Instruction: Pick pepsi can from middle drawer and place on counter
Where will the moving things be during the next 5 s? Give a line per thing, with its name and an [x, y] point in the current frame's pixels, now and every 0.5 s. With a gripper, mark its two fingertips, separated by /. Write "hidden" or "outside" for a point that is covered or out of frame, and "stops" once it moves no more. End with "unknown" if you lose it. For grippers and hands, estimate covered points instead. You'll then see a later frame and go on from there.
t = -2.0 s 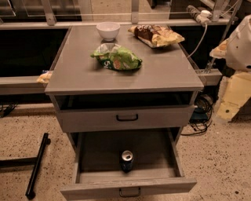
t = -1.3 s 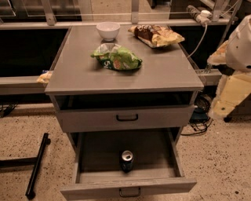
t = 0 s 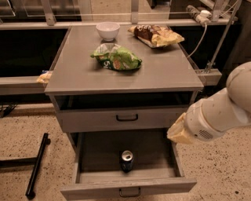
robot gripper with yellow fingers: [168, 137]/[168, 133] [166, 150]/[165, 146] [163, 157]/[163, 153] [160, 160]/[160, 157] [155, 157]/[154, 154] [146, 153]/[146, 150] [136, 153]/[136, 150] [136, 154]/[135, 151] [135, 155]/[135, 152] [132, 162]/[133, 148] [129, 170]/[134, 140]

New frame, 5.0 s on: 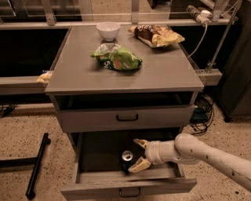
blue pepsi can: [127, 161] [127, 161] [127, 161] [127, 161] [126, 161] [131, 161] [140, 157] [147, 147] [155, 138] [162, 124] [167, 101]
robot gripper with yellow fingers: [129, 170]/[134, 140] [126, 170]/[130, 141] [123, 170]/[126, 142] [120, 170]/[122, 144] [118, 167]/[119, 148] [123, 165]/[124, 150] [132, 161]/[133, 146] [139, 151]/[139, 136] [146, 141]/[146, 125] [152, 126]/[153, 111] [158, 104]/[158, 87]

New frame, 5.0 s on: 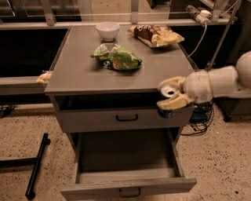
blue pepsi can: [167, 101] [176, 75] [178, 64] [175, 60] [170, 54] [166, 52] [165, 58] [164, 60] [163, 63] stops
robot gripper with yellow fingers: [158, 104]/[158, 87] [164, 78]/[165, 59] [165, 66]/[167, 48] [163, 60]/[165, 44] [159, 52]/[162, 37] [156, 49]/[159, 35] [155, 54]/[159, 42] [154, 57]/[158, 44] [153, 60]/[158, 46] [153, 61]/[158, 46] [153, 64]/[158, 44]

